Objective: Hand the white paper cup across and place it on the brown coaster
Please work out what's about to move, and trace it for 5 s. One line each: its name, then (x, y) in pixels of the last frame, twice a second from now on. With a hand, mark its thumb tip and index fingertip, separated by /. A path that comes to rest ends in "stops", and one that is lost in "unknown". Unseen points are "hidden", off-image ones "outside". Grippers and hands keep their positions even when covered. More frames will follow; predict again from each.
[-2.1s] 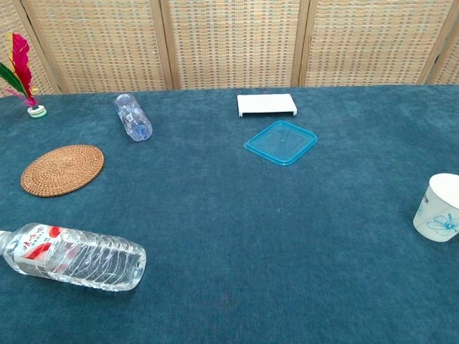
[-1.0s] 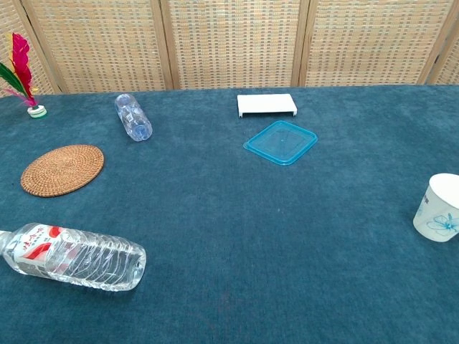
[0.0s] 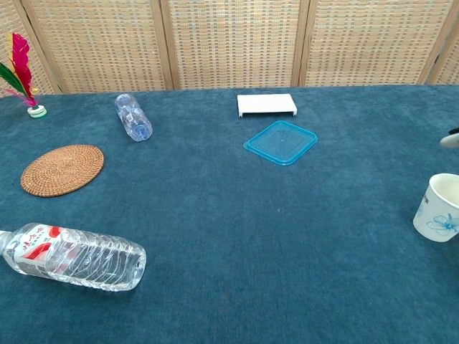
white paper cup with blue flowers: (446, 207) (446, 207) (447, 208) (443, 207) (394, 188) (291, 180) (235, 185) (212, 180) stops
right robot hand: (458, 233)/(441, 143) (458, 233)/(427, 160) (458, 232)/(426, 180) (451, 226)/(424, 190) (396, 207)/(372, 171) (294, 199)/(272, 163) (237, 202)/(217, 171) (225, 200)/(196, 157) (263, 187)/(221, 123) (387, 198)/(342, 112) outside

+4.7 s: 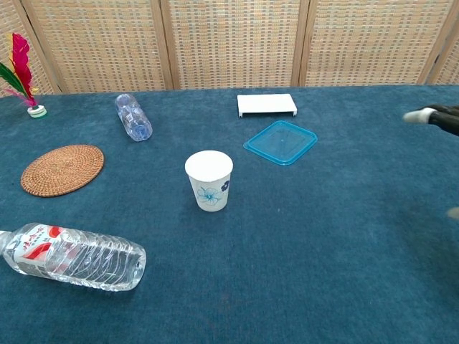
white paper cup with blue flowers: (209, 180) (209, 180) (209, 180) (209, 180) (209, 180) (209, 180) (209, 180) (207, 179) (169, 153) (82, 136) (39, 138)
left robot hand: outside outside (54, 145)/(116, 81) (91, 160)/(157, 99) (137, 181)/(201, 125) (169, 191)/(226, 137) (185, 193)/(231, 149) (190, 191)/(224, 157) (155, 161)/(184, 130) (68, 145)/(97, 117) (26, 148)/(53, 122)

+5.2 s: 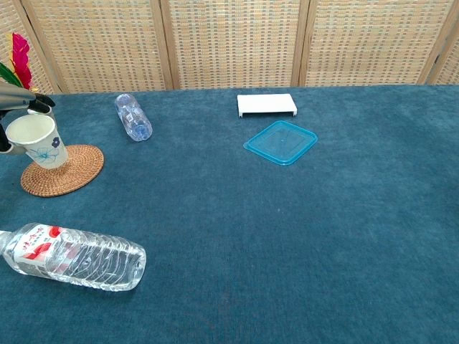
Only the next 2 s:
white paper cup with blue flowers: (38, 140) (52, 145) (58, 151) stops
left robot hand: (26, 150)/(52, 123) (40, 154)/(64, 127) (39, 163)/(77, 120) (27, 147)/(61, 97) outside

